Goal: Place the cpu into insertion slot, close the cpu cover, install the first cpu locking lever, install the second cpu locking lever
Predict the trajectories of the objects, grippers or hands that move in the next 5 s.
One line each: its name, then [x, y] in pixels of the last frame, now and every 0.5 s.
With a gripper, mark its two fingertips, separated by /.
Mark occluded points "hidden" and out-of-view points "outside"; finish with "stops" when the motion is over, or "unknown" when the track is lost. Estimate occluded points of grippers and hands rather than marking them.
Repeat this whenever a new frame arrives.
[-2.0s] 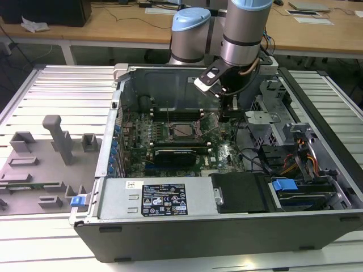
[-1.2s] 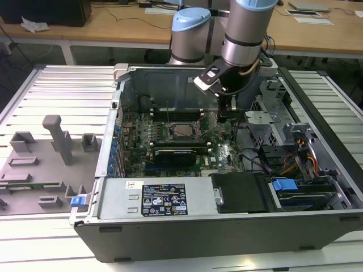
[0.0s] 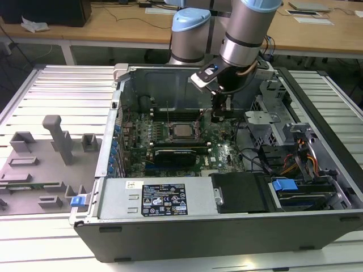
metal cpu locking lever: [205, 128] [197, 128] [193, 128] [191, 129] [189, 131] stops
gripper: [213, 122]/[213, 121] [206, 122]/[206, 121] [198, 122]/[198, 122] [193, 123]/[193, 123] [189, 124]/[189, 124] [185, 127]/[185, 126] stops

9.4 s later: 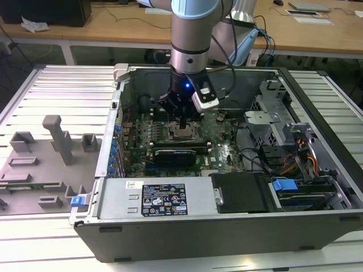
gripper: [183, 127]/[183, 127] [183, 127]/[182, 127] [183, 127]/[182, 127] [183, 128]/[183, 128] [182, 128]/[182, 128] [179, 129]/[178, 129] [176, 130]/[176, 130] stops

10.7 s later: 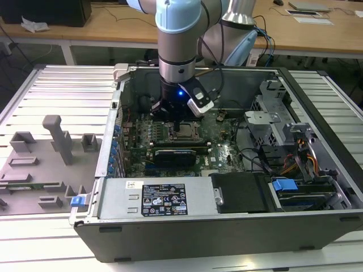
gripper: [177, 129]/[176, 129] [177, 129]/[177, 129] [177, 129]/[177, 129] [177, 128]/[177, 128] [176, 128]/[176, 128] [173, 128]/[173, 128] [174, 128]/[173, 128] [178, 128]/[178, 128] [181, 127]/[181, 127] [183, 128]/[183, 128] [184, 127]/[184, 127]

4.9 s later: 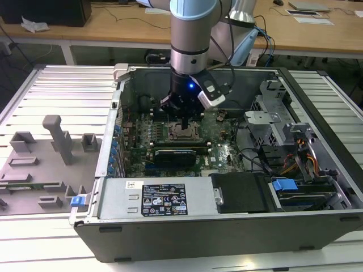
gripper: [184, 127]/[184, 127] [185, 123]/[184, 123] [185, 122]/[185, 122] [185, 122]/[185, 122] [185, 122]/[185, 122] [185, 120]/[185, 120] [185, 119]/[185, 119] [184, 119]/[184, 119] [183, 119]/[182, 119] [180, 119]/[180, 119] [177, 119]/[177, 119]

